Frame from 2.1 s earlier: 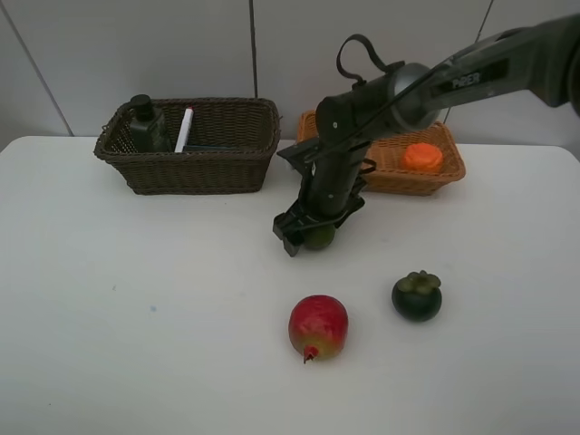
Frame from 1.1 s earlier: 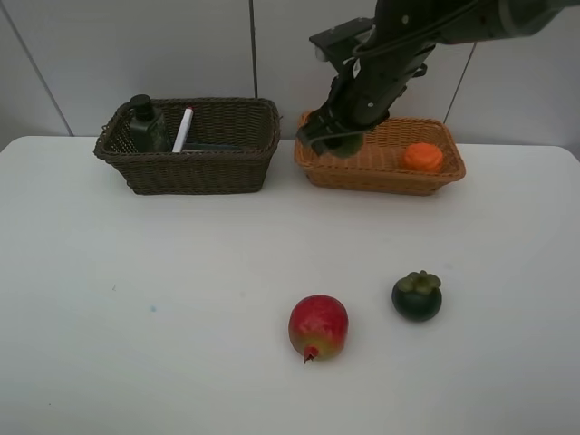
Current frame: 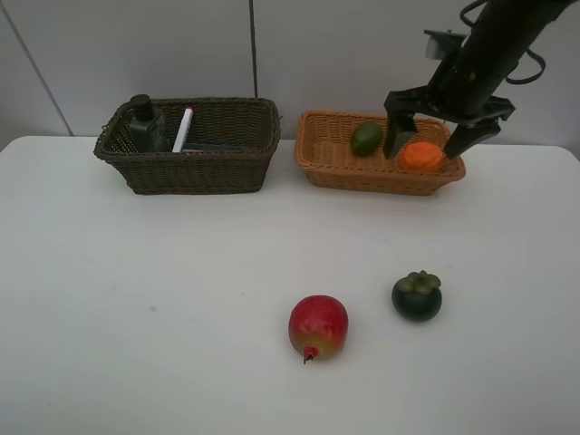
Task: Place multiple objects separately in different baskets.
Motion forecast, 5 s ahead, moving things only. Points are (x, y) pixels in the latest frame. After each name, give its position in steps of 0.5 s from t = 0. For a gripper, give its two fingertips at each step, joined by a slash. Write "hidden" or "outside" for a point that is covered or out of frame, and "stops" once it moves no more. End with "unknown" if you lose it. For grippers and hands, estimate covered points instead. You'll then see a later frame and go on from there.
dark mangosteen: (417, 296) (417, 296) (417, 296) (417, 296) (417, 296) (417, 296) (418, 295) (399, 186) (390, 155) (385, 151) (385, 151)
black robot gripper: (390, 157)/(449, 157) (418, 220)/(490, 215) (393, 278)/(458, 257) (391, 291)/(453, 271) (388, 304)/(448, 284) (392, 321)/(445, 300) (397, 322)/(444, 301) (378, 208)/(423, 192) (373, 161)/(419, 154) (372, 141)/(421, 142) (346, 141)/(411, 137)

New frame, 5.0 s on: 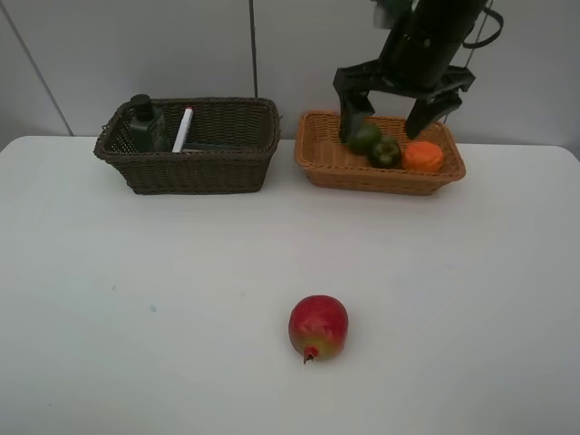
red pomegranate: (318, 327) (318, 327) (318, 327) (319, 329) (319, 330) (320, 333) (324, 290) (358, 140) (346, 126) (330, 143) (333, 143)
black robot gripper: (346, 141)/(411, 137) (308, 308)/(376, 275) (301, 334)/(365, 300) (300, 346)/(360, 313) (299, 359)/(354, 327) (298, 370)/(349, 338) (296, 323)/(352, 291) (327, 156)/(378, 146) (338, 128)/(387, 125) (389, 128)/(442, 130) (472, 112)/(531, 120)

